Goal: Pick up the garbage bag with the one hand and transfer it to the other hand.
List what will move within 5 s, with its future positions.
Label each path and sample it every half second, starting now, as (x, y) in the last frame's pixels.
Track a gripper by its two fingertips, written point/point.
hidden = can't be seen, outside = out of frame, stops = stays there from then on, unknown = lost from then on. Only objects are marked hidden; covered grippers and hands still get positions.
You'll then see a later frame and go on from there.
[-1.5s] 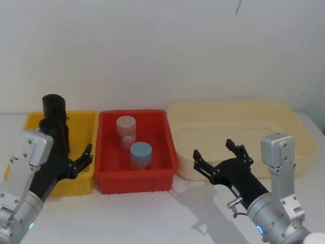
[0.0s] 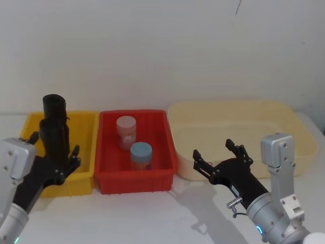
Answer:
black garbage bag roll: (53, 148) (53, 148) (53, 148) (53, 148) (53, 148) (53, 148) (53, 148) (55, 143) (69, 123) (99, 97) (142, 88)
robot's left gripper: (40, 132)/(79, 147) (18, 135)/(60, 148) (11, 137)/(52, 148) (15, 135)/(53, 145) (24, 130)/(59, 139) (33, 129)/(66, 139) (35, 128)/(65, 137) (47, 128)/(64, 133) (59, 109)/(73, 115) (95, 69)/(108, 77) (144, 63)/(155, 72)

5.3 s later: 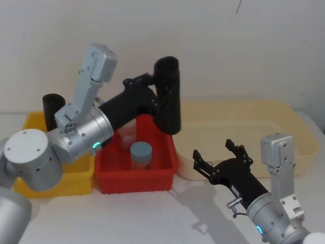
black garbage bag roll: (167, 96) (183, 106) (191, 112) (192, 113) (191, 114) (191, 114) (191, 114) (192, 114) (192, 114) (190, 114) (189, 115)
robot's left gripper: (166, 73)/(177, 81) (185, 86)/(195, 93) (191, 90)/(201, 97) (193, 91)/(203, 98) stops
robot's right gripper: (193, 150)/(225, 139) (193, 150)/(225, 139) (193, 150)/(224, 139) (184, 149)/(216, 136) (177, 147)/(209, 134) (173, 143)/(205, 130) (171, 139)/(202, 128) (177, 133)/(207, 125) (185, 127)/(203, 123) (179, 129)/(197, 124) (174, 132)/(192, 127)

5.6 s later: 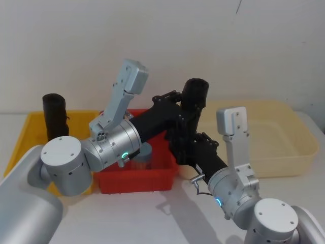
black garbage bag roll: (188, 116) (191, 117) (204, 114) (226, 108) (236, 125) (229, 116) (231, 117) stops
robot's left gripper: (192, 91)/(204, 99) (187, 87)/(211, 104) (186, 86)/(211, 105) (186, 86)/(211, 105) (186, 86)/(211, 105) (186, 86)/(211, 105) (182, 85)/(208, 104) (151, 79)/(180, 98) (98, 88)/(131, 104) (63, 104)/(98, 116) (53, 109)/(88, 121)
robot's right gripper: (170, 132)/(188, 128) (171, 130)/(189, 125) (184, 121)/(202, 119) (207, 112)/(224, 112) (234, 103)/(257, 107) (244, 94)/(273, 100) (245, 93)/(275, 97) (217, 118)/(248, 118) (187, 135)/(218, 129) (157, 140)/(189, 130) (141, 140)/(172, 128)

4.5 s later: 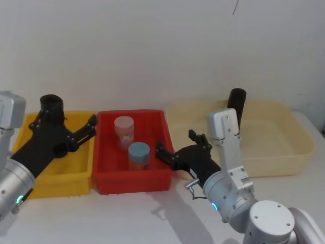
toothpick jar with blue lid: (140, 158) (140, 158) (140, 158) (140, 158) (140, 158) (140, 158) (141, 157) (143, 154) (145, 143) (161, 112) (188, 105)
robot's left gripper: (63, 104)/(98, 116) (53, 109)/(88, 121) (50, 110)/(85, 122) stops
robot's right gripper: (157, 140)/(189, 130) (141, 140)/(172, 128) (127, 144)/(157, 131) (122, 147)/(152, 134) (122, 150)/(151, 137) (122, 151)/(151, 138) (124, 151)/(150, 140) (129, 148)/(148, 141) (133, 130)/(152, 124) (152, 96)/(172, 93) (181, 89)/(201, 88)

